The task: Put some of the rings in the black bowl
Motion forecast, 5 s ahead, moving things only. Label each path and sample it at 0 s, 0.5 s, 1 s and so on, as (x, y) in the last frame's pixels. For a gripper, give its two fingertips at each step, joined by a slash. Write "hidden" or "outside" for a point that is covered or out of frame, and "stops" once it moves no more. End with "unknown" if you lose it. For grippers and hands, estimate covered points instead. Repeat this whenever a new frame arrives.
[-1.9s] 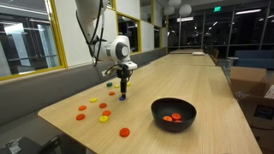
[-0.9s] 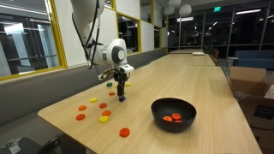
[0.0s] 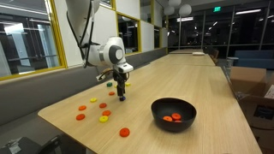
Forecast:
blue ring: (122, 98) (122, 98) (122, 98) (127, 95) (136, 94) (147, 96) (157, 99) (175, 104) (171, 98) (173, 117) (173, 118)
gripper: (122, 100)/(124, 94) (123, 100)/(124, 94) (123, 100)/(124, 97) (127, 98)/(128, 95) (136, 93)/(136, 90) (142, 94)/(144, 90) (154, 100)/(156, 96) (174, 108)/(175, 103) (175, 100)/(173, 95) (176, 99)/(171, 91) (158, 93)/(151, 86)

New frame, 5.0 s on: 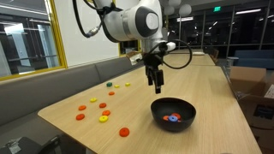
gripper: (158, 93)/(151, 86) (135, 87)/(126, 83) (131, 89)/(122, 86) (128, 92)/(119, 89) (123, 91)/(114, 88) (121, 93)/(111, 90) (119, 93)/(110, 90) (118, 94)/(109, 92) (118, 95)/(109, 92) (119, 95)/(109, 92) (118, 94)/(112, 93)

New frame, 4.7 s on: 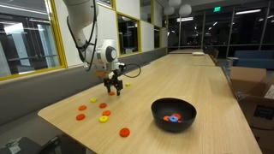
orange ring: (112, 93) (117, 92) (122, 90) (138, 88) (152, 90) (160, 97) (165, 109) (167, 115) stops
gripper: (119, 95)/(110, 93) (117, 94)/(113, 93) (125, 91)/(121, 90) (144, 86)/(139, 85) (157, 91)/(153, 89) (166, 99)/(162, 96) (170, 103)/(163, 96) (151, 99)/(144, 92) (127, 96)/(120, 91) (112, 99)/(104, 94) (108, 106)/(101, 100)

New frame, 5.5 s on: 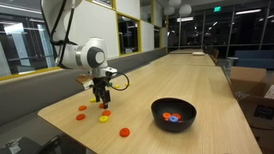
red ring: (103, 105) (103, 105) (103, 105) (103, 105) (103, 105) (103, 105) (103, 105) (105, 106) (111, 104) (133, 98) (152, 95)
gripper: (106, 108)/(98, 102) (105, 107)/(98, 101) (108, 107)/(100, 102) (108, 107)/(101, 102) (109, 108)/(102, 102) (109, 108)/(101, 102) (108, 109)/(100, 103) (106, 107)/(102, 104) (112, 106)/(109, 103) (137, 96)/(133, 93) (157, 97)/(153, 94)

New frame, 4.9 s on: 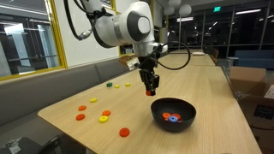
red ring: (149, 93) (160, 100) (170, 119) stops
gripper: (154, 95)/(149, 92) (164, 102)/(160, 98) (166, 104)/(158, 95) (144, 96)/(135, 89) (122, 95)/(113, 90) (108, 98)/(98, 94) (102, 99)/(93, 96) (102, 101)/(92, 98) stops

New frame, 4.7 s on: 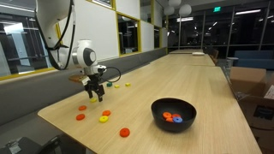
yellow ring: (94, 100) (94, 100) (94, 100) (94, 100) (94, 100) (94, 100) (94, 100) (96, 100) (102, 97) (125, 94) (147, 90)
gripper: (101, 101)/(92, 98) (100, 102)/(91, 99) (100, 102)/(91, 99) (101, 101)/(92, 98) (100, 101)/(92, 98) (99, 102)/(90, 98) (98, 102)/(91, 100) (97, 101)/(93, 100) (105, 98)/(101, 97) (126, 91)/(122, 89) (151, 91)/(147, 89)

